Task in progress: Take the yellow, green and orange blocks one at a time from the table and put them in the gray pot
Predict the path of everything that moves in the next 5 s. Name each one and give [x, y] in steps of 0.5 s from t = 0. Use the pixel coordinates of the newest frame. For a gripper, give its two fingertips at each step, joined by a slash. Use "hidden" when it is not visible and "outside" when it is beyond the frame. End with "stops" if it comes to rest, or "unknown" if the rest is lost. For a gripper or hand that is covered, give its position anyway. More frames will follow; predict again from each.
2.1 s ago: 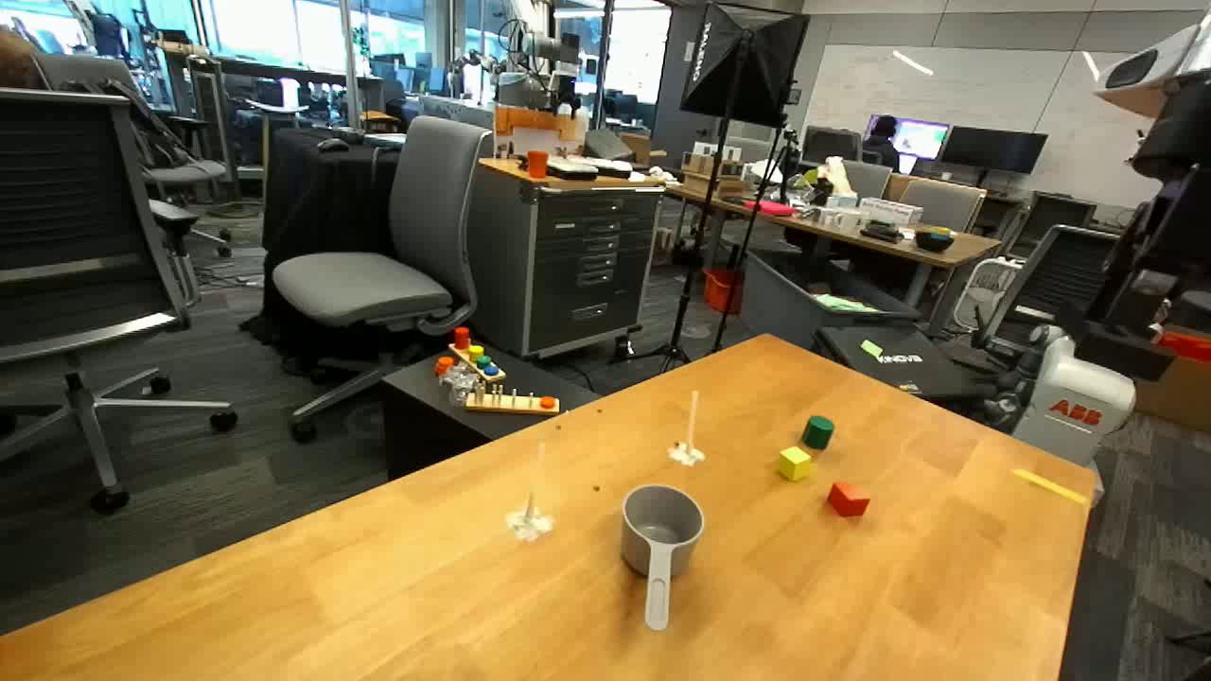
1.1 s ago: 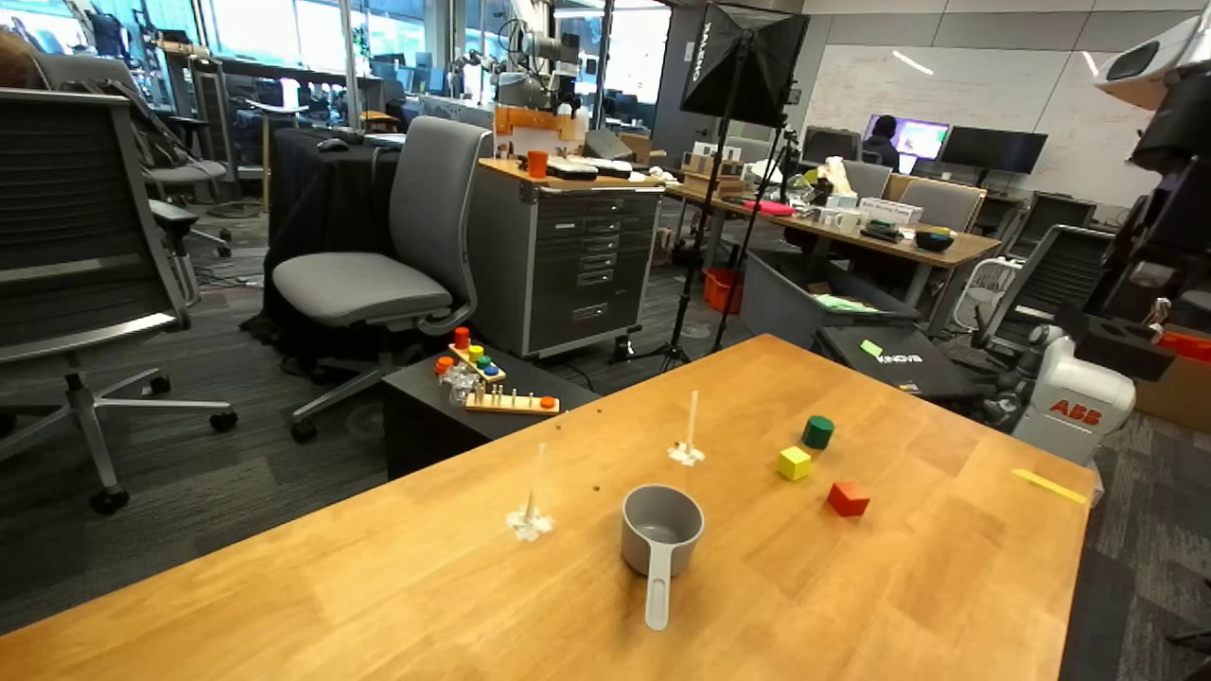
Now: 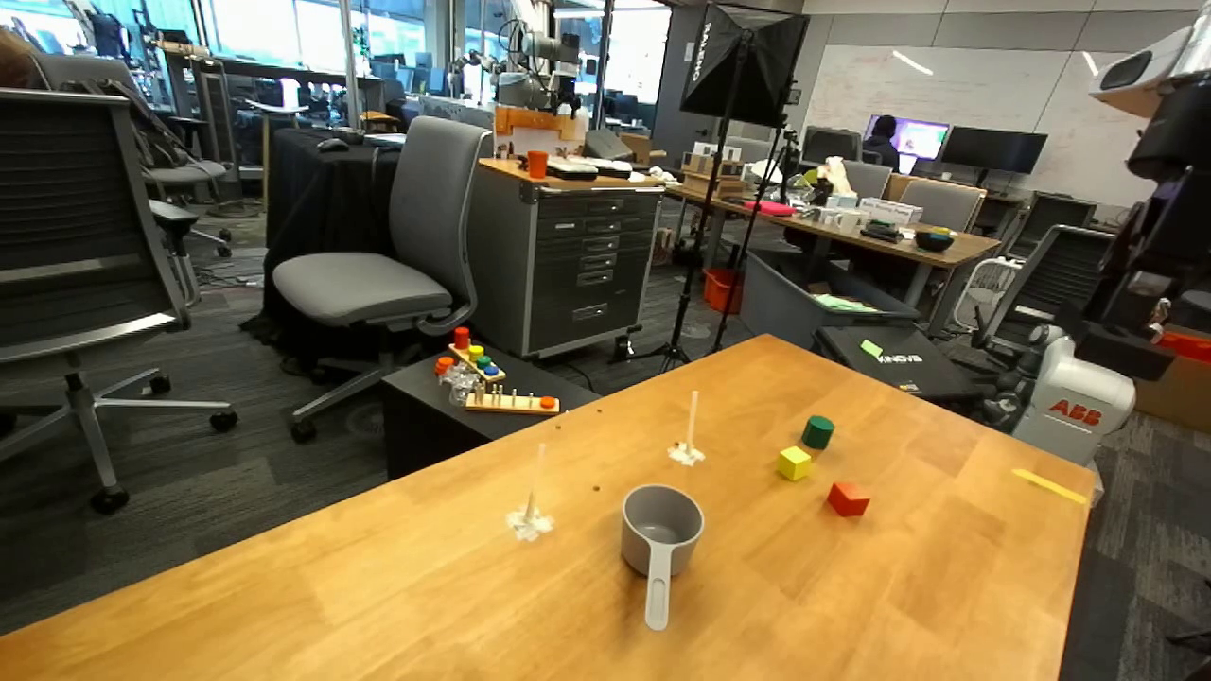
gripper: [1095, 322]/[1118, 327] [1064, 315]/[1101, 330] [1051, 318]/[1103, 334] [1049, 323]/[1102, 341] [1045, 340]/[1104, 368] [1020, 363]/[1071, 397] [992, 392]/[1032, 429] [953, 412]/[975, 452] [913, 404]/[925, 440] [904, 411]/[912, 447] [907, 419]/[917, 457]

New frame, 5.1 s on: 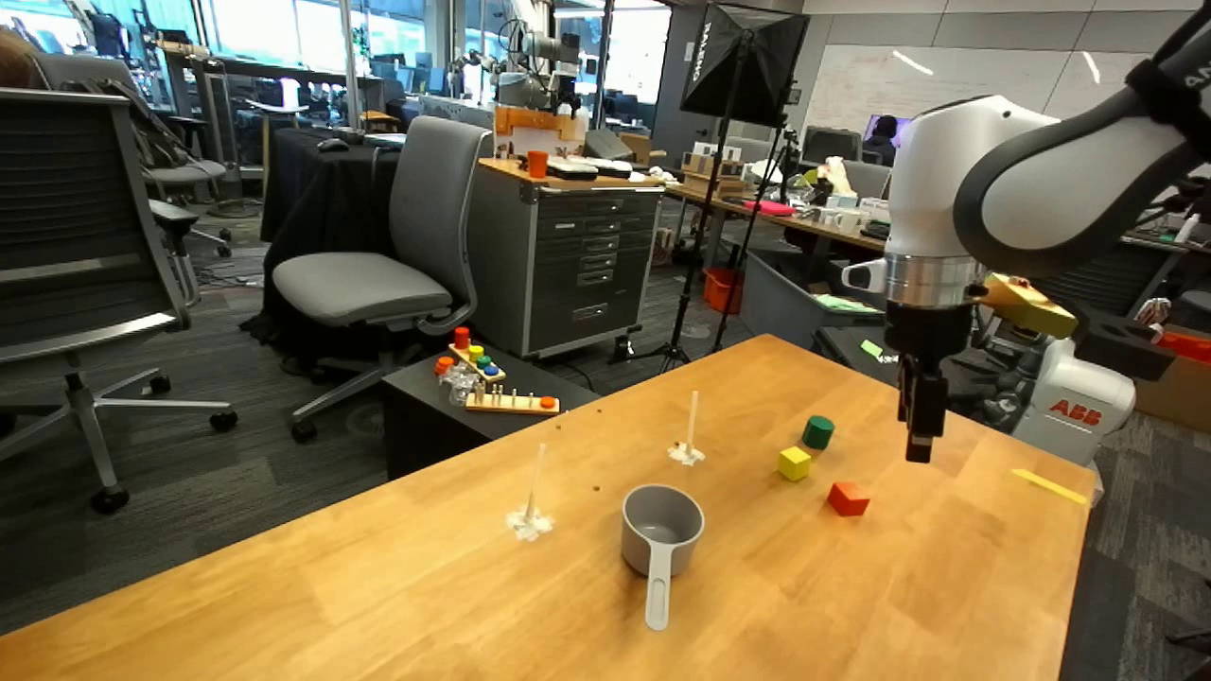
gripper: [908, 422]/[918, 460] [911, 447]/[926, 490] [918, 462]/[955, 504] [929, 465]/[986, 499] [906, 448]/[970, 478] [858, 402]/[913, 433] [834, 386]/[882, 416] [820, 412]/[862, 441] [803, 423]/[840, 452] [797, 438]/[833, 468] [790, 447]/[826, 478]

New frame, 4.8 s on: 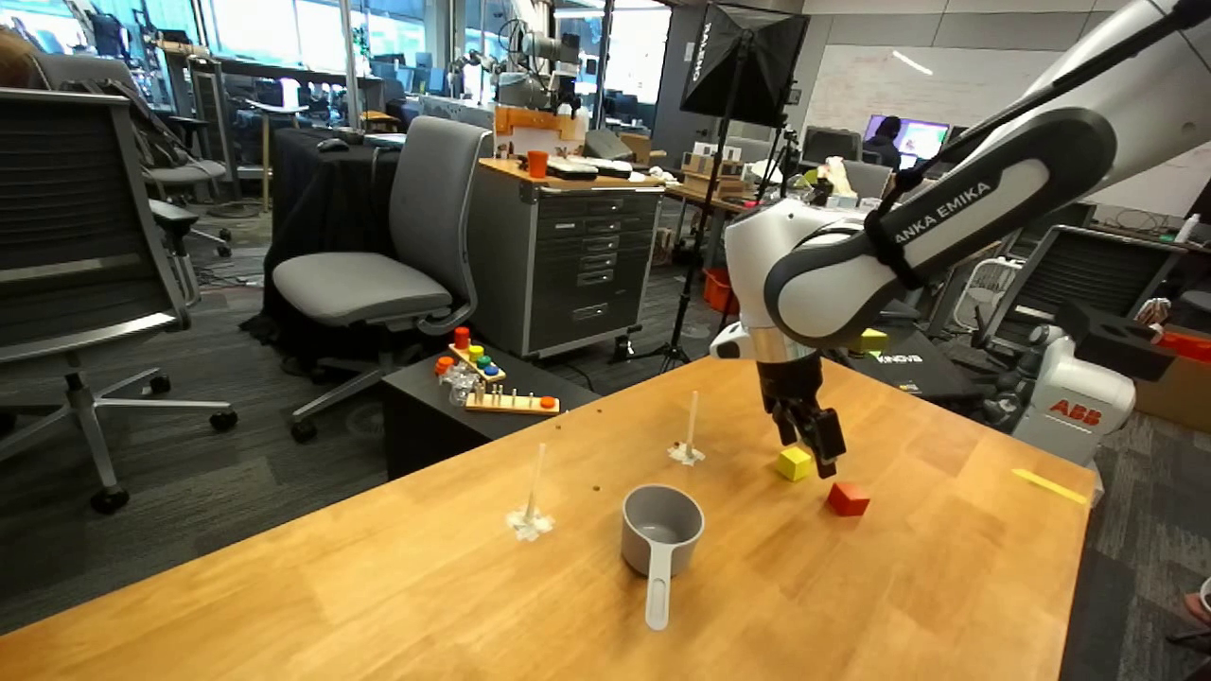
yellow cube block: [795, 463] [795, 463] [797, 467] [800, 468] [789, 456] [762, 436] [748, 456] [737, 472] [722, 481] [707, 490] [692, 497]
gripper: [792, 444]/[828, 474] [786, 450]/[822, 480] [794, 463]/[811, 479] [798, 465]/[810, 476] [786, 452]/[798, 462] [757, 432]/[770, 444] [744, 451]/[761, 464] [733, 465]/[751, 479] [717, 469]/[736, 484] [706, 479]/[724, 496] [688, 488]/[705, 505]

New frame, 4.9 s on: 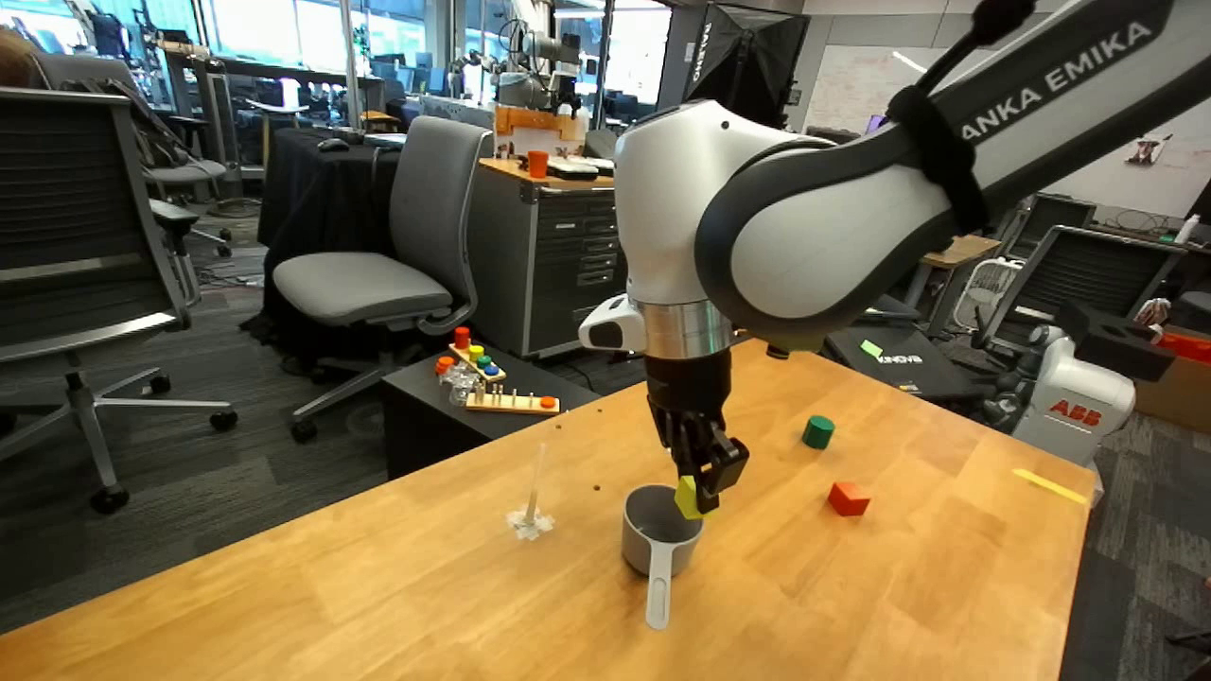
yellow cube block: [694, 498] [676, 495] [661, 509] [653, 524] stops
gripper: [691, 488]/[708, 505] [671, 484]/[686, 502] [653, 471]/[683, 509] [669, 440]/[705, 486] [734, 393]/[759, 428] [777, 375]/[796, 406] [807, 382]/[819, 412] [821, 388]/[830, 416] [830, 402]/[838, 430] [832, 420]/[839, 449] [831, 429]/[835, 448]

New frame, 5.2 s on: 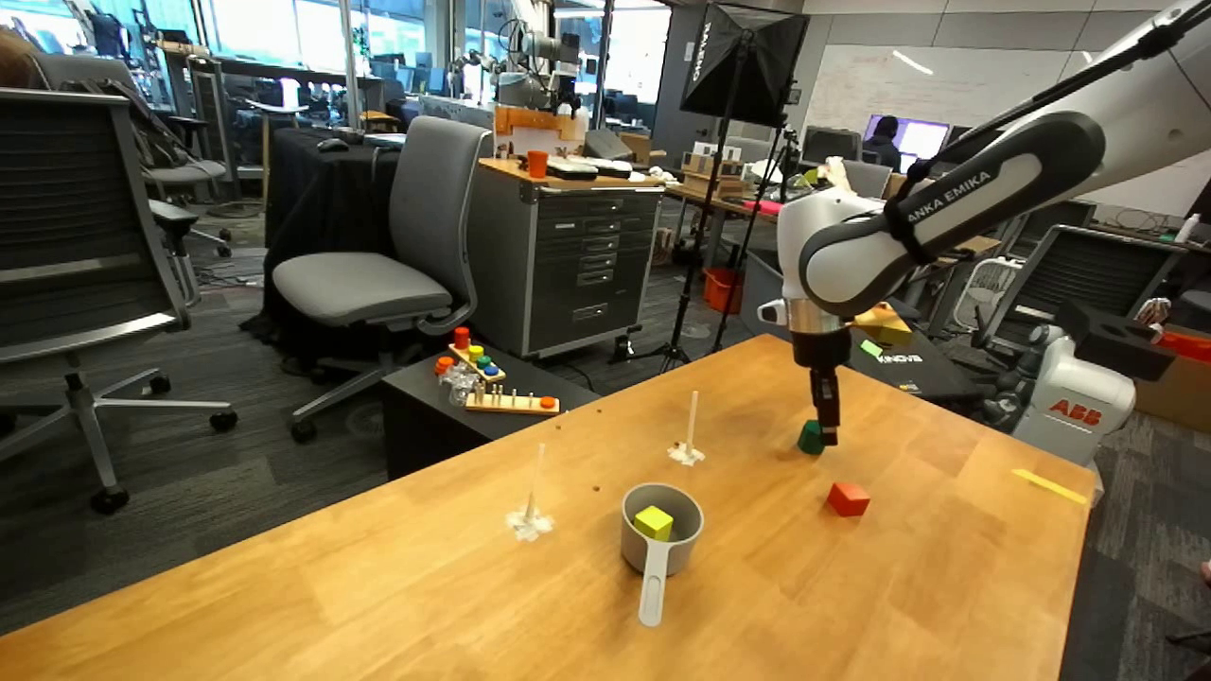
green cylinder block: [814, 437] [799, 439] [785, 441] [745, 439] [704, 443] [678, 443] [682, 463] [692, 489] [691, 497] [684, 508] [672, 524]
gripper: [829, 431]/[832, 444] [825, 432]/[828, 445] [801, 432]/[805, 446] [759, 431]/[764, 447] [718, 433]/[724, 451] [690, 429]/[699, 449] [694, 447]/[706, 470] [707, 478]/[723, 503] [705, 481]/[721, 506] [693, 479]/[714, 511] [692, 448]/[729, 506]

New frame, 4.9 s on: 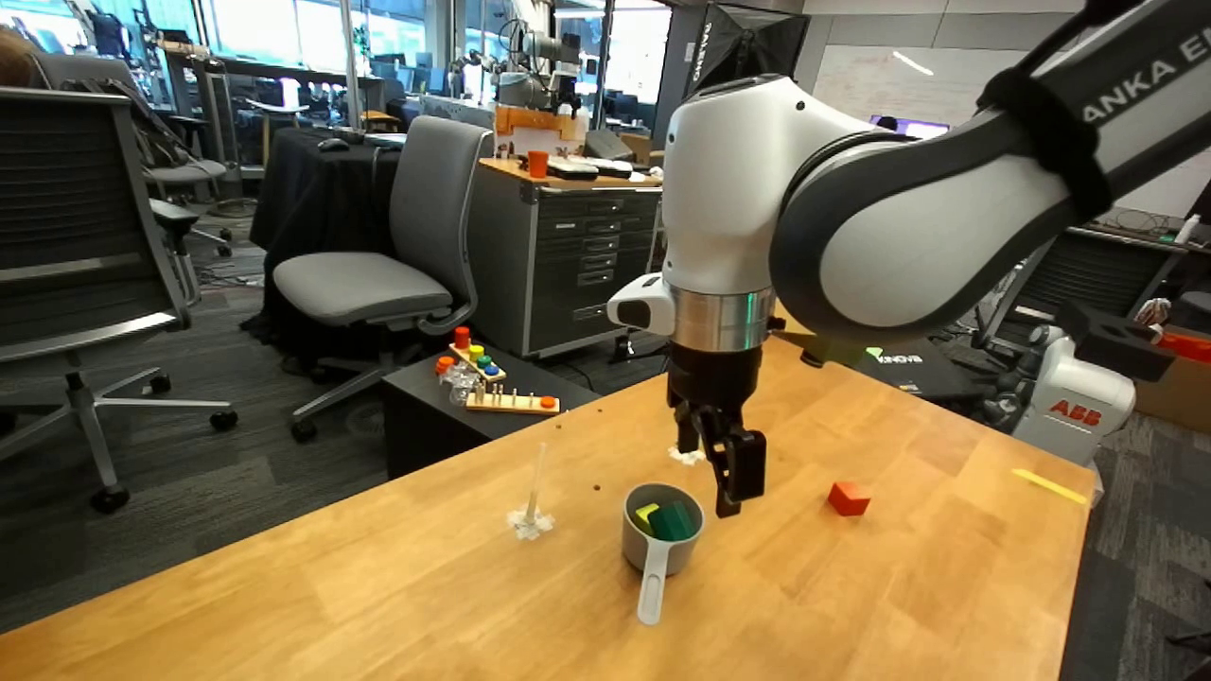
orange triangular block: [848, 499] [848, 499] [848, 499] [848, 499] [848, 499] [848, 499] [848, 499] [848, 499] [831, 494] [811, 488] [790, 481]
gripper: [688, 453]/[726, 511] [746, 416]/[773, 461] [803, 426]/[827, 467] [835, 454]/[862, 497] [857, 457]/[883, 498] [860, 461]/[887, 502] [856, 465]/[884, 507] [852, 476]/[878, 515] [857, 493]/[869, 512] [851, 491]/[863, 509] [800, 470]/[812, 489]

